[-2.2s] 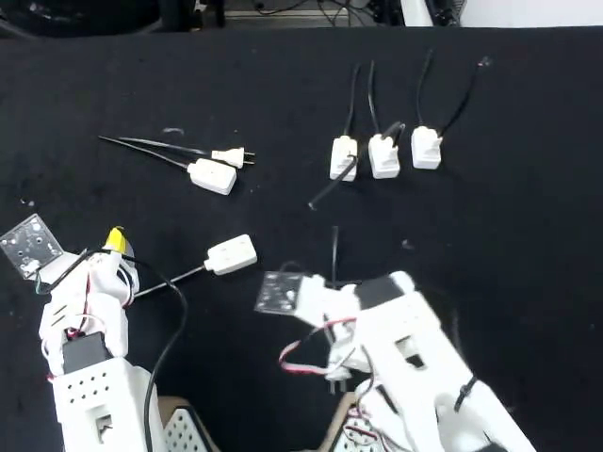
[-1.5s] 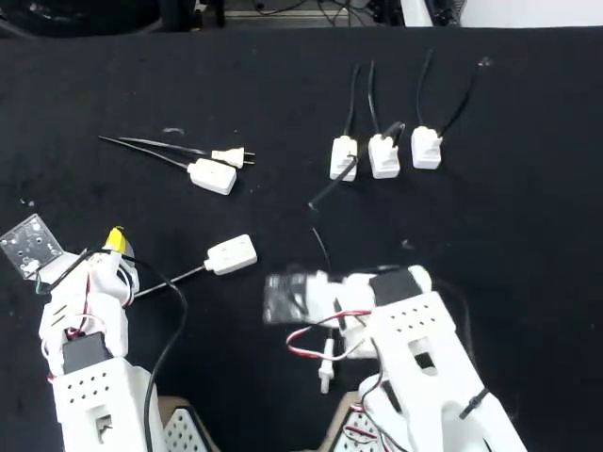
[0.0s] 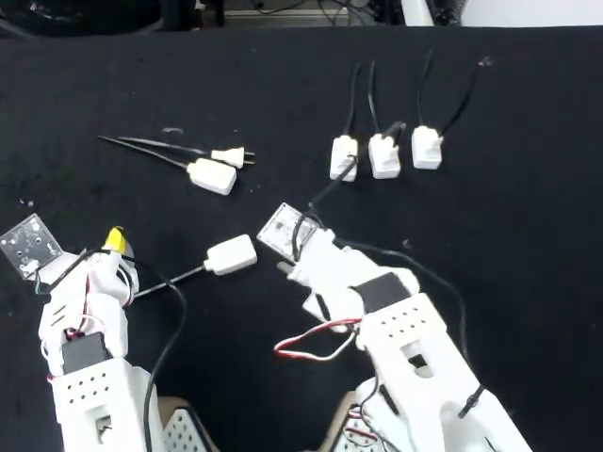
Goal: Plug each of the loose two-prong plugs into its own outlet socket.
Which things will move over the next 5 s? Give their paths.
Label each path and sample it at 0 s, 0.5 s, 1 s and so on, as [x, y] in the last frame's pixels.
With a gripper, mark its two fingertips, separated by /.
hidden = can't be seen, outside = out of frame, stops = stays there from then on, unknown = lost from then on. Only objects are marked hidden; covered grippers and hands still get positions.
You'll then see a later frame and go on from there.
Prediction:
white two-prong plug: [297, 274] [298, 282] [301, 277] [307, 271] hidden [301, 278] [287, 273] [262, 264] [238, 255] [227, 252] [225, 254]
left gripper: [117, 228]/[109, 239] [117, 228]/[109, 239] [117, 228]/[109, 239] [117, 228]/[109, 239] [117, 228]/[109, 239] [117, 228]/[109, 239] [132, 229]/[120, 239] [159, 231]/[137, 238] [185, 234]/[155, 238] [204, 236]/[170, 238] [200, 231]/[166, 234]
right gripper: [299, 282]/[307, 271] [301, 289]/[309, 280] [302, 284]/[311, 275] [307, 281]/[317, 271] [306, 282]/[315, 273] [305, 284]/[314, 275] [288, 281]/[298, 272] [264, 273]/[273, 263] [239, 265]/[247, 255] [228, 262]/[237, 252] [226, 265]/[234, 254]

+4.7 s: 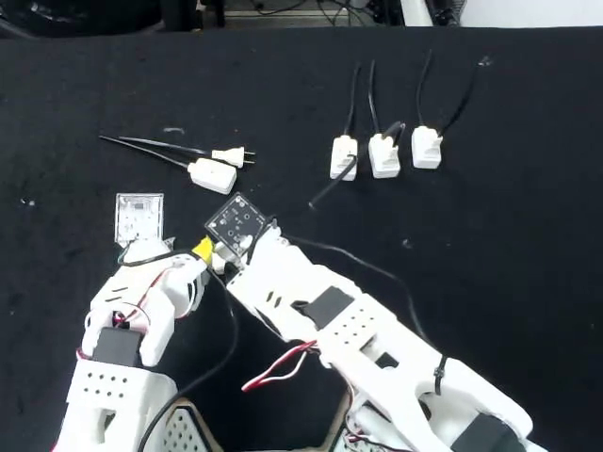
white two-prong plug: [227, 252] [223, 256] [221, 258] [221, 259] [221, 259] [223, 253] [223, 246] [225, 236] [242, 236] hidden hidden
left gripper: [209, 237]/[175, 238] [194, 227]/[161, 231] [188, 224]/[156, 227] [194, 231]/[166, 228] [200, 237]/[176, 228] [207, 234]/[175, 234] [209, 233]/[175, 234] [213, 234]/[179, 234] [177, 224]/[143, 232] [181, 220]/[150, 228] [196, 217]/[167, 224]
right gripper: [228, 263]/[236, 252] [224, 266]/[233, 255] [222, 267]/[231, 257] [222, 267]/[230, 257] [221, 266]/[230, 256] [222, 262]/[231, 251] [221, 255]/[231, 245] [223, 247]/[234, 236] [240, 246]/[250, 236] [270, 252]/[280, 242] [303, 259]/[313, 250]

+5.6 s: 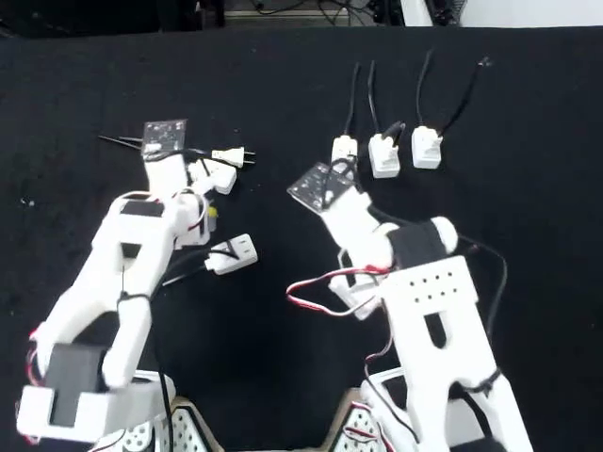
white outlet socket with cord: [231, 254] [239, 272] [244, 284] [244, 285] [244, 285] [244, 285] [251, 295] [268, 320] [275, 332] [274, 340] [272, 344]
left gripper: [213, 215]/[188, 218] [247, 242]/[218, 244] [260, 253]/[230, 255] [244, 249]/[216, 249] [233, 255]/[206, 253] [223, 260]/[196, 258] [226, 273]/[200, 269] [248, 295]/[225, 291] [208, 286]/[184, 281] [154, 282]/[130, 280] [140, 287]/[118, 287]
right gripper: [343, 267]/[353, 260] [358, 267]/[369, 260] [367, 267]/[378, 261] [359, 270]/[370, 263] [341, 275]/[352, 267] [323, 280]/[333, 272] [318, 282]/[329, 274] [334, 279]/[344, 271] [319, 297]/[329, 288] [287, 330]/[295, 320] [272, 342]/[280, 331]

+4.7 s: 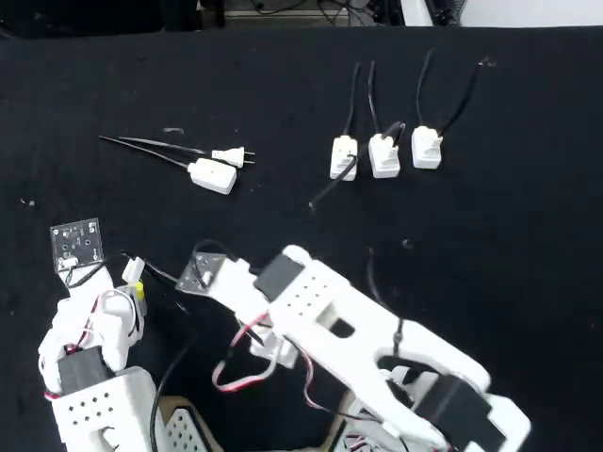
white outlet socket with cord: [273, 345] [271, 343] [290, 317] [282, 297] hidden hidden hidden hidden hidden hidden hidden
left gripper: [140, 287]/[118, 287] [140, 286]/[118, 287] [140, 286]/[118, 287] [140, 286]/[117, 287] [153, 266]/[126, 268] [169, 241]/[136, 244] [186, 218]/[150, 223] [209, 228]/[175, 225] [219, 231]/[185, 228] stops
right gripper: [274, 344]/[282, 333] [271, 341]/[279, 330] [293, 323]/[301, 314] [300, 301]/[309, 292] [280, 289]/[289, 280] [254, 280]/[262, 270] [233, 273]/[241, 263] [233, 275]/[240, 264] [231, 279]/[239, 268] stops

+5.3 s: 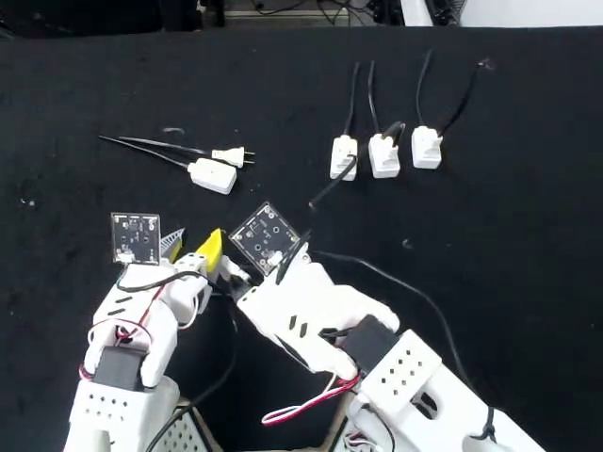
white two-prong plug: [230, 269] [237, 261] [272, 254] [288, 274] [299, 301] [307, 299] [314, 296] [312, 288] [304, 279] stops
left gripper: [220, 229]/[185, 229] [211, 230]/[177, 231] [190, 228]/[156, 232] [185, 227]/[151, 233] stops
right gripper: [234, 280]/[241, 269] [239, 272]/[248, 263] [271, 264]/[281, 256] [285, 279]/[296, 271] [292, 299]/[303, 292] [300, 296]/[311, 290] [308, 294]/[319, 287] [306, 286]/[317, 279] [298, 276]/[309, 270] stops

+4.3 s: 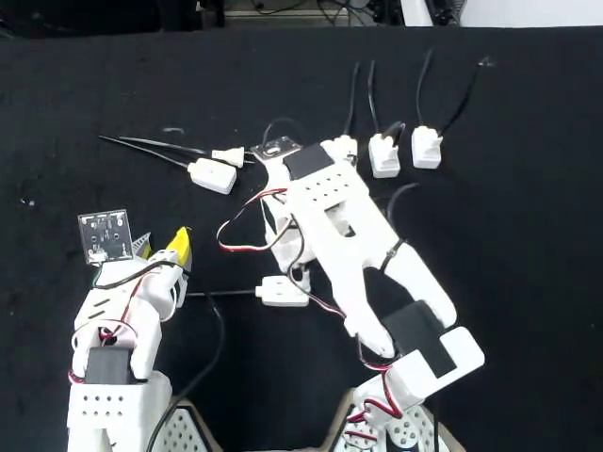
white two-prong plug: [301, 279] [301, 278] [311, 275] [311, 277] [311, 280] [307, 277] [300, 270] [293, 266] [290, 266] [294, 265] [301, 263]
white outlet socket with cord: [284, 291] [284, 291] [284, 291] [280, 284] [277, 277] stops
right gripper: [295, 276]/[306, 270] [294, 275]/[305, 269] [304, 272]/[316, 266] [304, 275]/[316, 269] [304, 277]/[316, 271] [300, 274]/[312, 268] [294, 268]/[305, 262] [287, 264]/[298, 259] [285, 264]/[296, 258] [289, 263]/[300, 257] [296, 261]/[307, 255]

